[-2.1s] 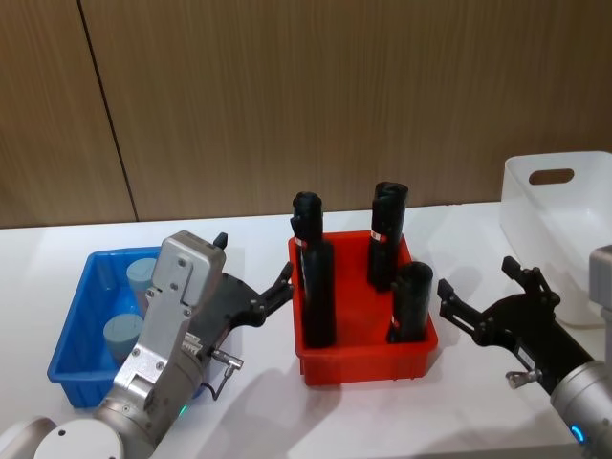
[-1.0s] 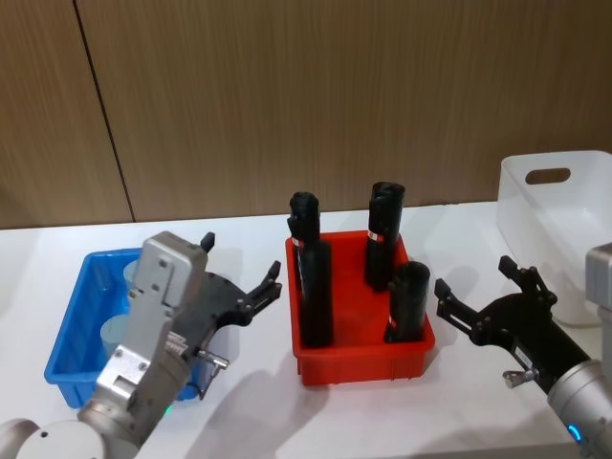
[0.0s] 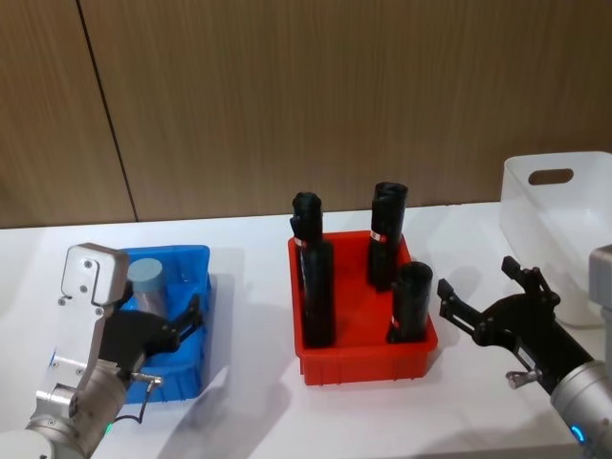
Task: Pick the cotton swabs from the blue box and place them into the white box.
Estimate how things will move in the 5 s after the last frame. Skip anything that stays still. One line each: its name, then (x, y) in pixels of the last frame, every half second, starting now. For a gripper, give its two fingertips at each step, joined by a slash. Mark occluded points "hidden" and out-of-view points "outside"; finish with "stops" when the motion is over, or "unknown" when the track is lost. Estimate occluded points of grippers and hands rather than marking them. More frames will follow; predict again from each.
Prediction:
blue-lidded cotton swab jar: hidden hidden (123, 344) (123, 344) (123, 344) (125, 342) (132, 327) (142, 291) (179, 293) (216, 295) (252, 299)
robot's left gripper: (130, 292)/(193, 305) (97, 326)/(160, 331) (84, 349)/(146, 350) (87, 345)/(148, 346) (95, 337)/(153, 338) (106, 335)/(150, 336) (111, 320)/(149, 321) (124, 282)/(163, 288) (156, 265)/(194, 276) (199, 265)/(234, 282) (243, 276)/(273, 296)

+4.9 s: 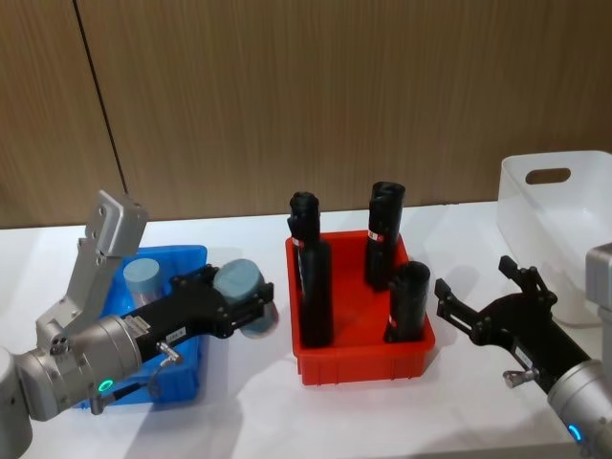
blue-lidded cotton swab jar: (246, 297) (275, 305) (304, 312) (311, 314) stops
robot's left gripper: (237, 274)/(267, 294) (279, 284)/(303, 309) (303, 285)/(324, 312) (311, 285)/(331, 313) stops
robot's right gripper: (440, 282)/(501, 260) (440, 282)/(501, 260) (440, 282)/(501, 260) (437, 283)/(498, 260) (423, 291)/(479, 262) (396, 317)/(443, 276) (359, 351)/(397, 301) (327, 363)/(362, 310) (314, 356)/(349, 303) (303, 346)/(337, 295) (297, 335)/(324, 295)

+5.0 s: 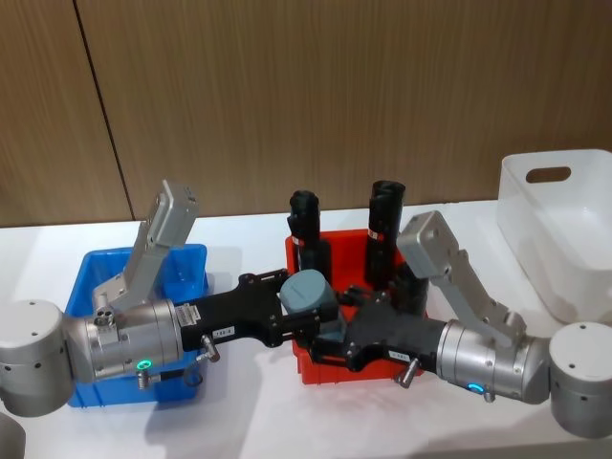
blue-lidded cotton swab jar: (314, 311) (320, 324) (321, 325) (376, 298) (431, 270) (486, 243) (530, 214) (570, 190) (588, 214) (585, 263) (585, 276)
robot's right gripper: (297, 335)/(324, 295) (296, 329)/(317, 296) (297, 331)/(318, 298) (321, 319)/(343, 288) (386, 283)/(411, 255) (455, 243)/(483, 218) (506, 209)/(537, 187) (541, 184)/(575, 168) (572, 182)/(607, 172) (573, 190)/outside (568, 192)/outside

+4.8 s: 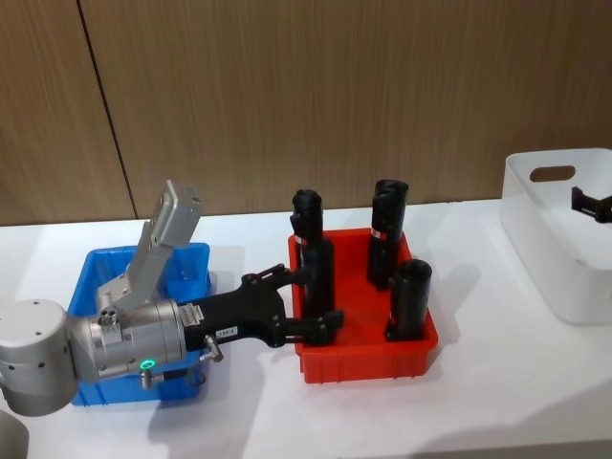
robot's left gripper: (307, 279)/(337, 321) (299, 276)/(335, 317) (286, 270)/(329, 309) (269, 262)/(318, 299) (250, 253)/(304, 287) (227, 245)/(287, 275) (221, 244)/(283, 272) stops
robot's right gripper: (572, 190)/outside (556, 200)/(609, 186) (534, 213)/(587, 197) (512, 228)/(565, 210) (490, 243)/(544, 224) (469, 259)/(525, 239) (449, 274)/(508, 253) (440, 283)/(501, 260) (440, 282)/(501, 260) (440, 282)/(501, 260) (433, 288)/(492, 264)

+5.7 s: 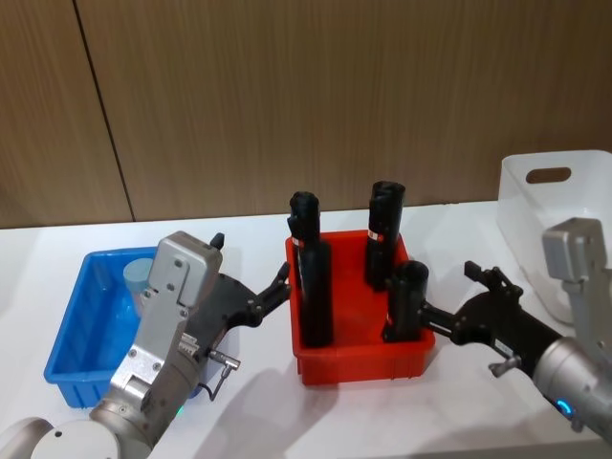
black garbage bag roll: (406, 302) (406, 302) (403, 300) (404, 302) (406, 303) (423, 270) (439, 237) (463, 206) (517, 185) (572, 164) (591, 180)
robot's right gripper: (413, 295)/(466, 266) (408, 292)/(457, 266) (396, 289)/(442, 265) (382, 290)/(426, 266) (380, 291)/(412, 274) (386, 283)/(408, 271) (403, 238)/(423, 228) (459, 160)/(480, 152) (527, 112)/(550, 105) (570, 116)/(593, 110) (585, 146)/(607, 141)

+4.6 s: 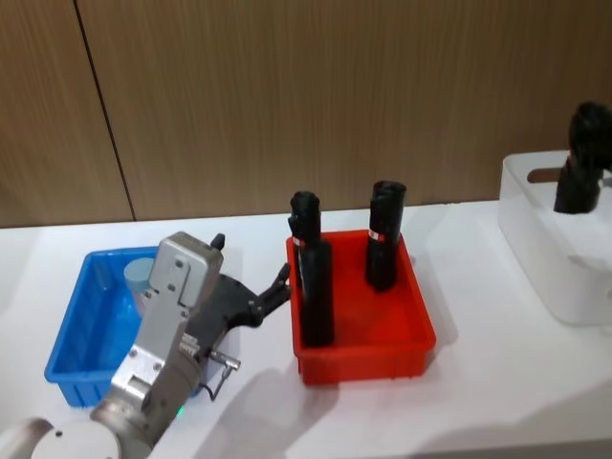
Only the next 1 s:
black garbage bag roll: (582, 160) (593, 185) (594, 216)
robot's right gripper: (575, 122)/(598, 116) (586, 150)/(608, 146) (578, 160)/outside

